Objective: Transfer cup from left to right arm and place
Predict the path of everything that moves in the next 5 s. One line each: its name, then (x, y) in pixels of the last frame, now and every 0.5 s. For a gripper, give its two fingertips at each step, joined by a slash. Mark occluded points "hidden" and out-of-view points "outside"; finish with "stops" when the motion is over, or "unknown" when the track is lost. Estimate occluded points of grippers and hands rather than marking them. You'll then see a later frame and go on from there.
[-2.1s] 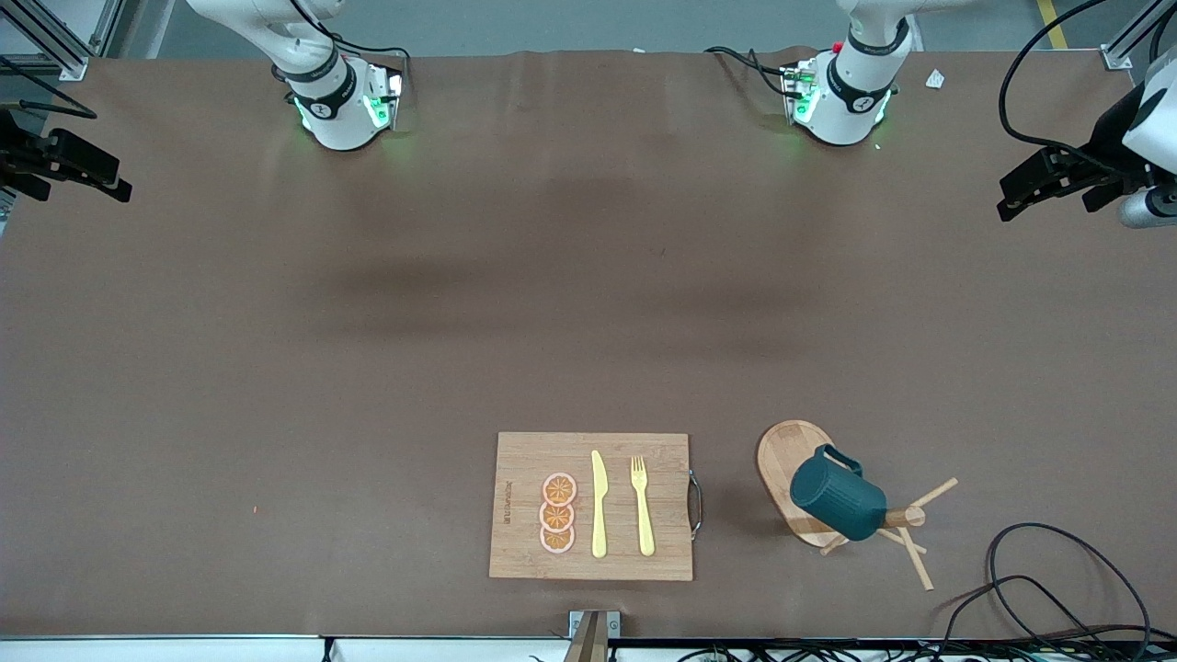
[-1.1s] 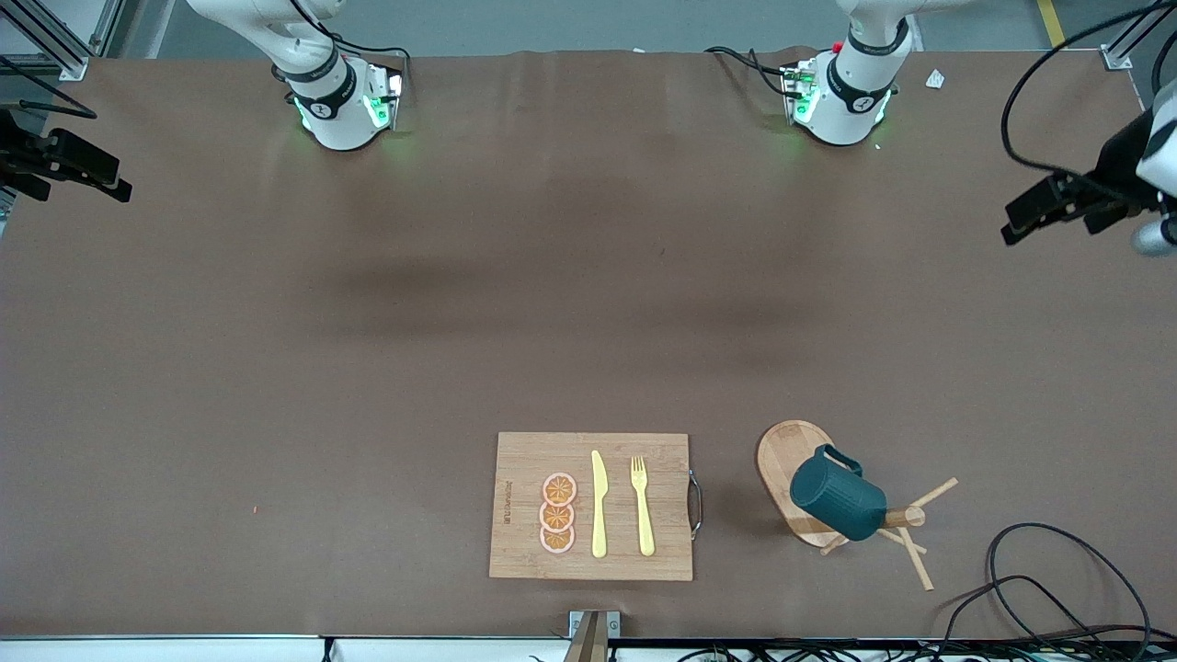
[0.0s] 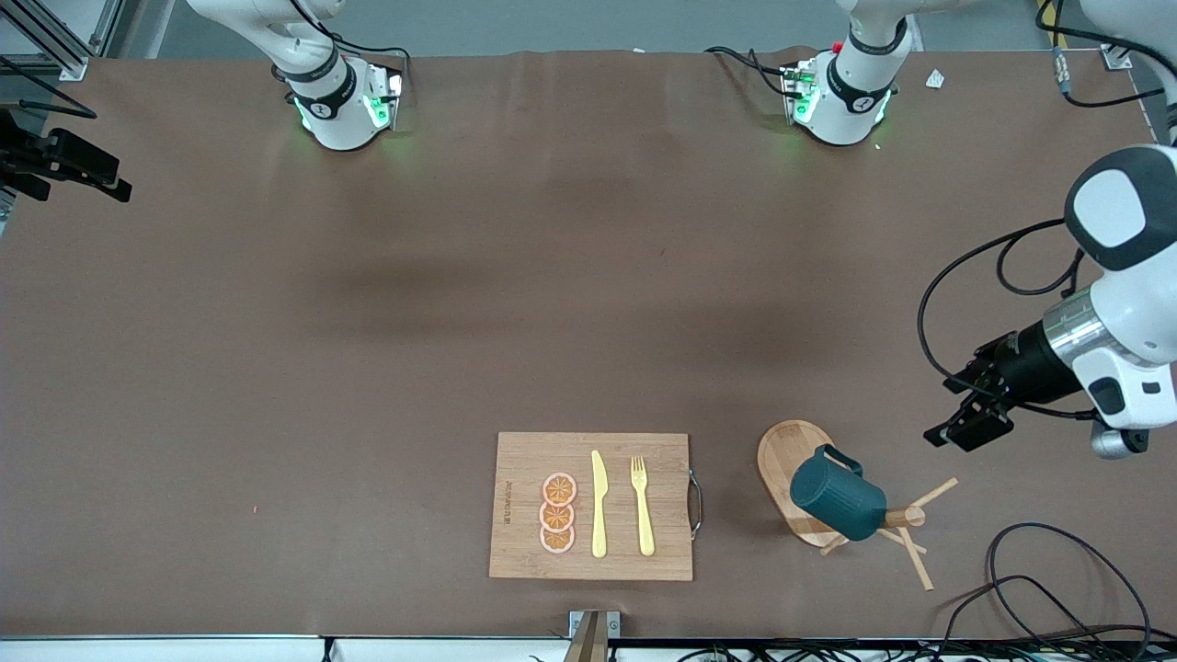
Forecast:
dark teal cup: (839, 495) (839, 495) (839, 495) (839, 495) (839, 495) (839, 495) (837, 494) (806, 481) (727, 438) (650, 400) (590, 369)
robot's left gripper: (930, 441)/(946, 392) (898, 507)/(896, 450) (879, 533)/(875, 475) (862, 530)/(859, 472) (841, 525)/(842, 469) (836, 523)/(838, 471) (837, 523)/(836, 473) (810, 508)/(812, 458) (712, 460)/(729, 415) (622, 410)/(657, 378) (558, 369)/(600, 347)

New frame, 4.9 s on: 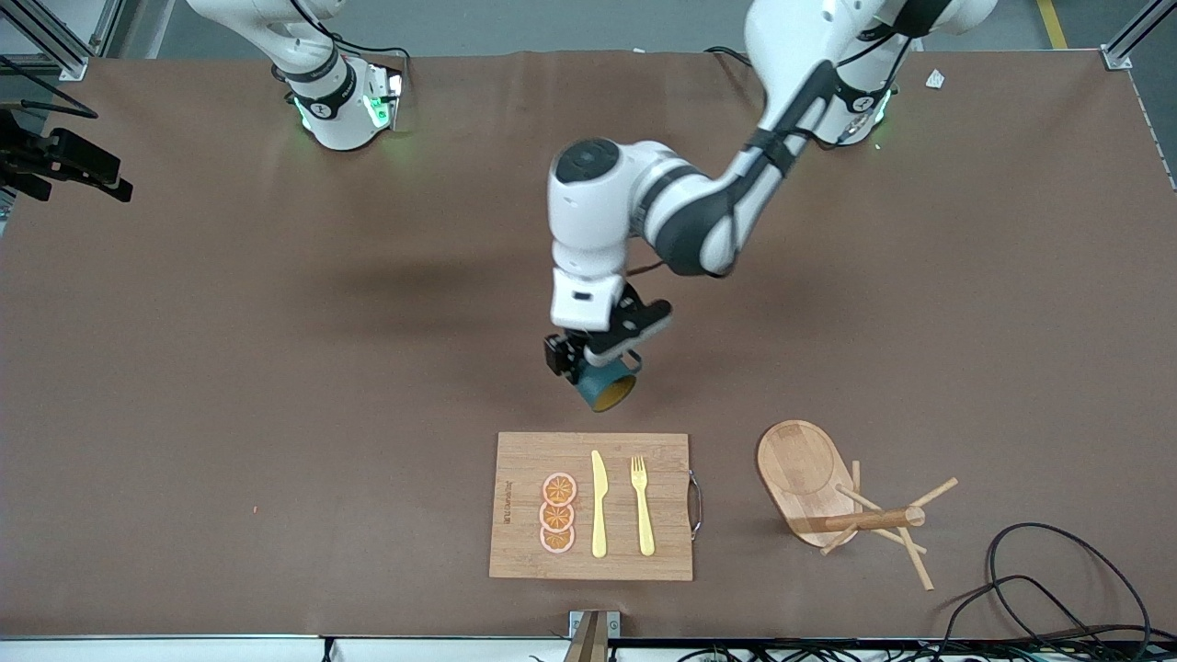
dark teal cup: (603, 379) (546, 336) (527, 323) (507, 307) (509, 291) stops
robot's left gripper: (573, 379)/(613, 355) (518, 333)/(563, 320) (506, 321)/(548, 317) (489, 311)/(530, 313) (493, 271)/(539, 272) (517, 235)/(561, 227) (535, 212)/(575, 186) (632, 267)/(672, 222) (779, 346)/(824, 297) (922, 366)/(983, 325) (1016, 314)/(1093, 294)
robot's right gripper: (51, 194)/(127, 194) (51, 194)/(127, 194) (50, 193)/(126, 194) (59, 219)/(131, 222) (105, 278)/(170, 282) (210, 290)/(267, 308) (322, 304)/(373, 326) (370, 315)/(418, 337) (423, 301)/(468, 320) (449, 278)/(493, 296) (469, 276)/(492, 284)

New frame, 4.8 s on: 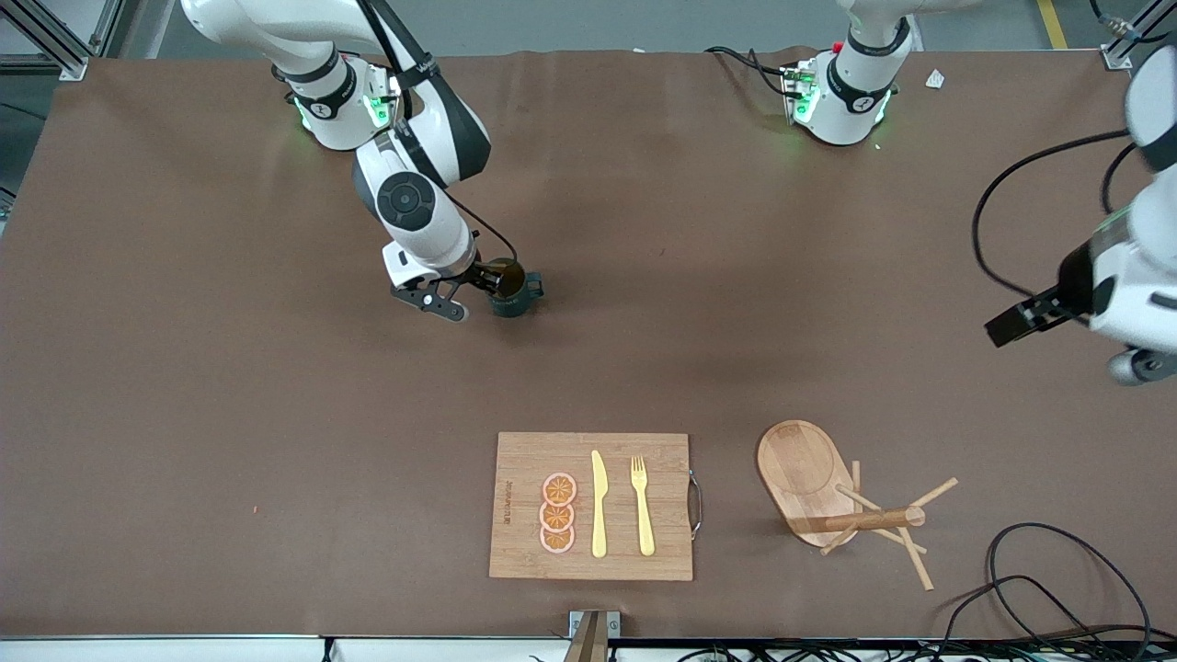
dark teal cup: (511, 289) (511, 283) (511, 281) (515, 279) (517, 277) (510, 273) (483, 275) (413, 307) (343, 338) (301, 353) (280, 361)
robot's left gripper: (993, 341)/(1064, 310) (1007, 256)/(1090, 245) (994, 211)/(1076, 206) (990, 214)/(1072, 210) (988, 215)/(1069, 211) stops
robot's right gripper: (458, 277)/(493, 291) (477, 276)/(489, 280) (471, 275)/(491, 282) (472, 269)/(502, 279) (476, 258)/(512, 268) (487, 263)/(495, 264) (463, 274)/(465, 273) (405, 308)/(407, 306) (336, 353)/(336, 350) (291, 363)/(290, 360) (283, 379)/(281, 378)

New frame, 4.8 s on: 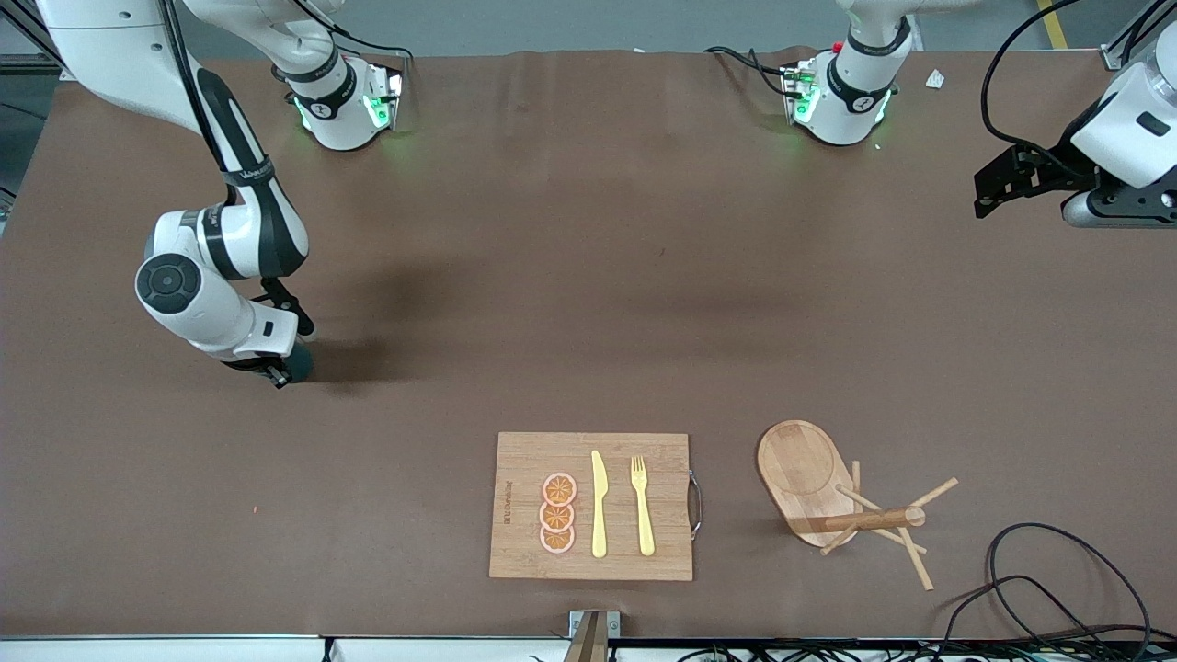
robot's right gripper: (281, 373)/(279, 371) (283, 379)/(281, 378) (283, 380)/(279, 377) (295, 383)/(263, 360) (264, 375)/(237, 331) (246, 391)/(251, 333) (229, 386)/(278, 344) (214, 362)/(275, 351) (195, 347)/(257, 341) (127, 334)/(193, 331) (93, 292)/(164, 289)

